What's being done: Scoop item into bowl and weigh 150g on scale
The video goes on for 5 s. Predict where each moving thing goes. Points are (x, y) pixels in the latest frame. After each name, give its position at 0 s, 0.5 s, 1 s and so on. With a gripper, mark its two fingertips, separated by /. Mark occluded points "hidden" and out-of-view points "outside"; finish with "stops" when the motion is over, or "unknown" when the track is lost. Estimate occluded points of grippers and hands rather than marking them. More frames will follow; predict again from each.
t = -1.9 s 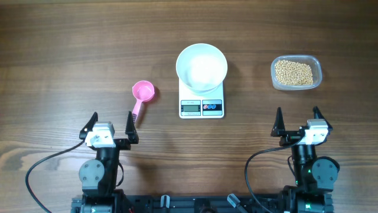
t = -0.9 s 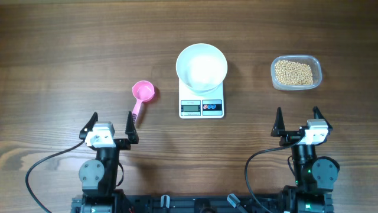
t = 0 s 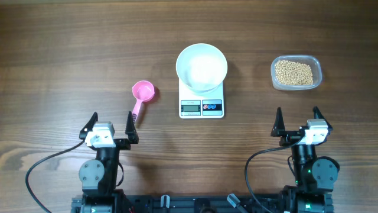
pink measuring scoop: (141, 98) (141, 98) (141, 98) (141, 98) (141, 98) (141, 98) (141, 98) (142, 98) (142, 98) (140, 98) (143, 84)
robot's left gripper: (97, 113)/(129, 113) (110, 107)/(142, 115) (120, 102)/(151, 118) (118, 96)/(145, 94) (113, 113)/(135, 101) (122, 115)/(139, 105) (132, 112)/(143, 105) (136, 110)/(143, 105) (136, 110)/(143, 105) (143, 109)/(147, 107) (151, 104)/(151, 104)

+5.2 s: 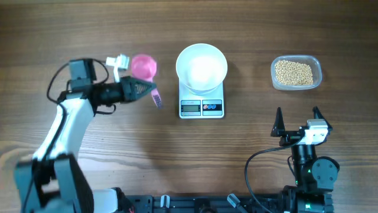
pink measuring scoop: (147, 75) (154, 56) (167, 45) (180, 35) (193, 35) (196, 36) (198, 38) (199, 38) (201, 39) stops
robot's left gripper: (155, 86)/(155, 86) (165, 70)/(165, 70) (188, 60)/(188, 60) (194, 45)/(194, 45) (211, 46)/(211, 46) (212, 46)/(212, 46) (214, 47)/(214, 47) (215, 47)/(215, 47) (214, 46)/(214, 46) (219, 49)/(219, 49) (219, 48)/(219, 48)
robot's right gripper: (280, 108)/(314, 107) (269, 111)/(299, 105) (275, 115)/(292, 101) (262, 74)/(264, 76) (226, 65)/(221, 70) (223, 60)/(219, 64) (224, 57)/(222, 60) (224, 57)/(222, 60) (224, 57)/(222, 60) (224, 58)/(222, 60) (225, 55)/(223, 57)

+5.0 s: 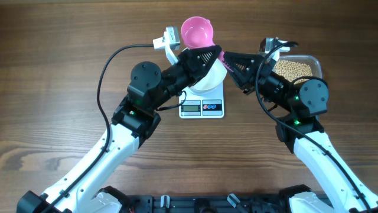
pink measuring scoop: (203, 40) (202, 39) (202, 39) (202, 37) (224, 38) (272, 42) (276, 55) (288, 58) (310, 56) (320, 55) (325, 55)
robot's left gripper: (219, 48)/(219, 48) (218, 47)/(218, 47) (218, 47)/(218, 47) (216, 49)/(220, 45) (210, 68)/(226, 59) (171, 86)/(199, 82) (174, 103)/(202, 101) (183, 106)/(183, 106) (189, 107)/(189, 107) (202, 108)/(202, 108) (185, 106)/(185, 106)
robot's right gripper: (225, 55)/(223, 57) (225, 56)/(223, 58) (224, 57)/(222, 59) (223, 58)/(223, 58) (239, 54)/(239, 54) (280, 54)/(281, 54) (283, 75)/(284, 75) (293, 65)/(294, 65) (311, 70)/(312, 70) (317, 60)/(317, 60) (328, 65)/(328, 65)

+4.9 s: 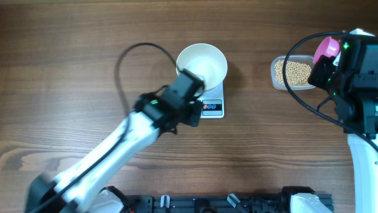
pink measuring scoop: (328, 54) (316, 55) (314, 55) (315, 55) (315, 55) (314, 57) (314, 57) (313, 58) stops
robot's left gripper: (194, 109)/(194, 109) (186, 111)/(186, 111) (206, 111)/(206, 111) (208, 108)/(208, 108) (206, 109)/(206, 109) (207, 109)/(207, 109) (207, 107)/(207, 107) stops
robot's right gripper: (328, 65)/(328, 65) (319, 66)/(319, 66) (317, 65)/(317, 65) (316, 70)/(316, 70) (321, 64)/(321, 64) (320, 67)/(320, 67) stops

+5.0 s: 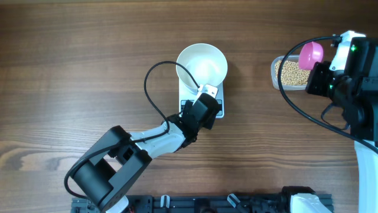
pink measuring scoop: (312, 60) (312, 60) (312, 61) (312, 62) (312, 62) (312, 62) (312, 62) (312, 62) (311, 58) (312, 46) (317, 28)
robot's left gripper: (207, 105)/(207, 105) (207, 105)/(207, 105) (207, 106)/(207, 106) (207, 106)/(207, 106) (206, 106)/(206, 106) (207, 106)/(207, 106) (202, 99)/(202, 99) (127, 93)/(133, 92) (94, 101)/(125, 91) stops
robot's right gripper: (318, 70)/(319, 70) (318, 70)/(319, 70) (318, 70)/(319, 70) (318, 72)/(318, 72) (318, 72)/(318, 72) (318, 72)/(318, 72) (318, 72)/(318, 72) (318, 72)/(318, 72) (319, 65)/(320, 65) (318, 56)/(318, 56) (323, 36)/(324, 36)

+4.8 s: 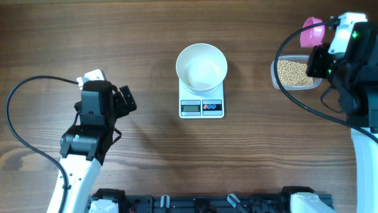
pink measuring scoop: (314, 37) (321, 14) (317, 14) (313, 15) (312, 19) (311, 21) stops
robot's left gripper: (94, 101)/(125, 91) (94, 101)/(125, 91) (95, 101)/(126, 91) (160, 99)/(185, 100) (196, 110)/(197, 110) (201, 112)/(201, 112) (205, 108)/(205, 108) (205, 102)/(205, 102) (206, 104)/(206, 104) (206, 106)/(206, 106) (207, 107)/(207, 107)
robot's right gripper: (320, 47)/(321, 47) (326, 28)/(327, 28) (322, 24)/(322, 25) (320, 29)/(320, 29) (318, 35)/(318, 35) stops

